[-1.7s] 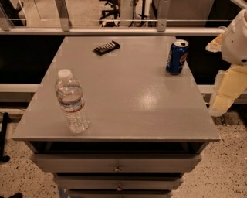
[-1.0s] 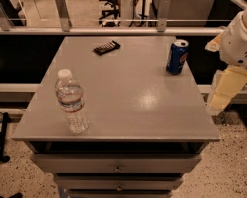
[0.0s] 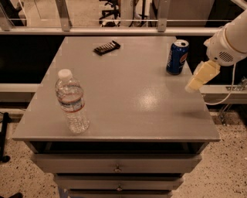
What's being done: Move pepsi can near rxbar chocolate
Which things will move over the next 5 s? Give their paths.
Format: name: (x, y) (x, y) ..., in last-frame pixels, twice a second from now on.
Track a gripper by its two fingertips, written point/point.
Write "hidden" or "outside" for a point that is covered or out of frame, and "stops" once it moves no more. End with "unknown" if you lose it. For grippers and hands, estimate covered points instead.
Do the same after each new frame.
blue pepsi can: (177, 57) (177, 57) (177, 57) (177, 57) (175, 57) (175, 51) (172, 50) (164, 50) (156, 49) (152, 48) (152, 48)
robot gripper with yellow fingers: (188, 89)/(205, 44) (176, 78)/(199, 41) (168, 69)/(191, 40) (162, 63)/(182, 42) (164, 58)/(170, 49) (165, 51)/(170, 44) (162, 49)/(167, 42) (156, 50)/(160, 43) (147, 48)/(152, 42) (143, 46)/(148, 40) (143, 46)/(148, 40)

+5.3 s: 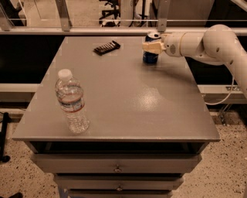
blue pepsi can: (152, 48) (151, 48) (151, 48) (151, 48) (151, 48) (151, 48) (151, 48) (152, 44) (152, 41) (142, 35) (132, 34)
robot gripper with yellow fingers: (143, 46)/(148, 40) (142, 48)/(149, 39) (141, 50)/(149, 38) (136, 45)/(149, 26) (137, 45)/(150, 25) (140, 48)/(153, 29) (144, 51)/(155, 32) (145, 48)/(152, 35) (146, 45)/(149, 38) (135, 39)/(139, 32) (126, 38)/(129, 31)

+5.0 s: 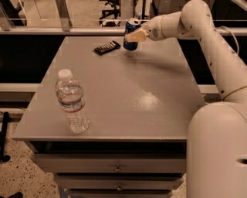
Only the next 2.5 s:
blue pepsi can: (132, 34) (128, 37) (123, 39) (121, 39) stops
robot gripper with yellow fingers: (126, 38)/(129, 31) (121, 41)/(125, 34) (118, 43)/(121, 36) (115, 43)/(118, 36) (110, 48)/(120, 32) (118, 45)/(129, 27)

